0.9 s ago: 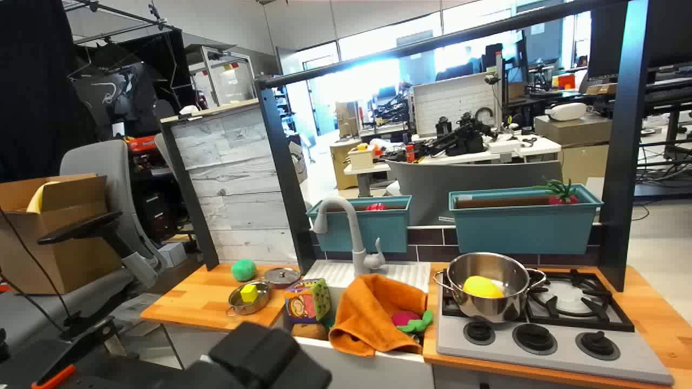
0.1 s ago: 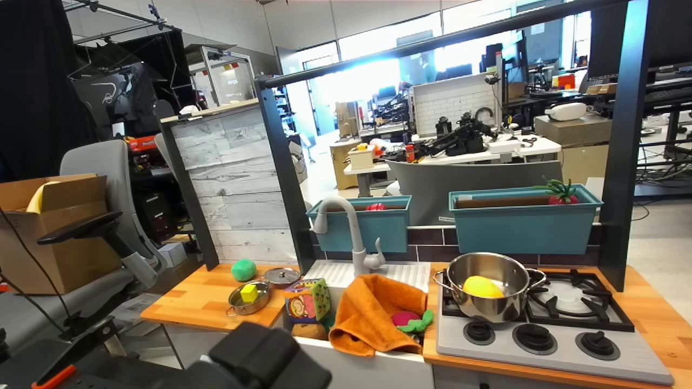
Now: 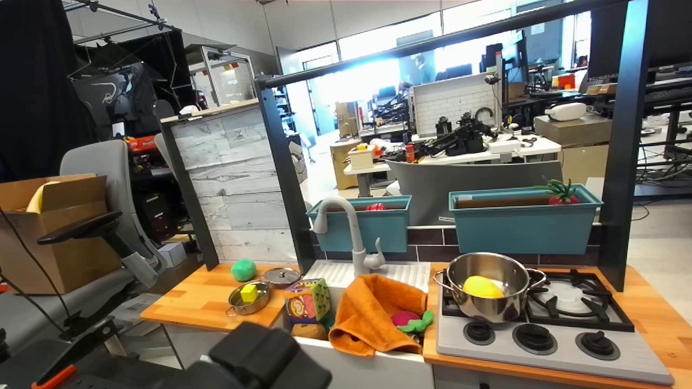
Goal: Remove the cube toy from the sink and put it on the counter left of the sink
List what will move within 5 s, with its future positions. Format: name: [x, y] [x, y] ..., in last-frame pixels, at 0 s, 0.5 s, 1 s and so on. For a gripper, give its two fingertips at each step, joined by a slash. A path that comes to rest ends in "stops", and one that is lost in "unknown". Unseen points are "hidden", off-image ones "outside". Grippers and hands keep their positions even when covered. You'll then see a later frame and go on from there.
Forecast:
gripper: outside [78, 38]/[3, 46] [180, 103]/[124, 107] [231, 159]/[189, 158] [280, 206]/[245, 201] [299, 251]/[270, 239] [319, 259]/[295, 243] [319, 284]/[300, 266] [324, 291]/[308, 271] [325, 304]/[309, 285] [320, 301]/[308, 289]

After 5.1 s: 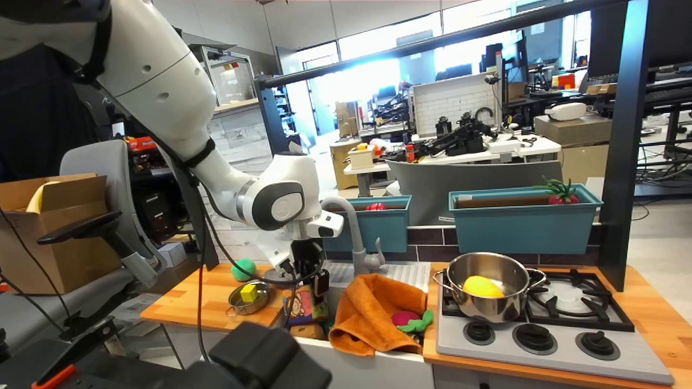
colorful soft cube toy: [306, 303] [303, 300] [288, 268] [241, 236] [200, 235] [191, 254] [202, 278] [202, 279] [207, 281] [212, 285] [214, 286]
gripper: [319, 301]/[309, 290] [314, 298]/[310, 293] [300, 265]/[296, 261] [263, 223]/[257, 221] [203, 224]/[196, 223] [200, 243]/[193, 243] [209, 265]/[201, 266] [204, 266]/[197, 268] [213, 267]/[199, 271] [227, 263]/[194, 274] [217, 262]/[181, 272]

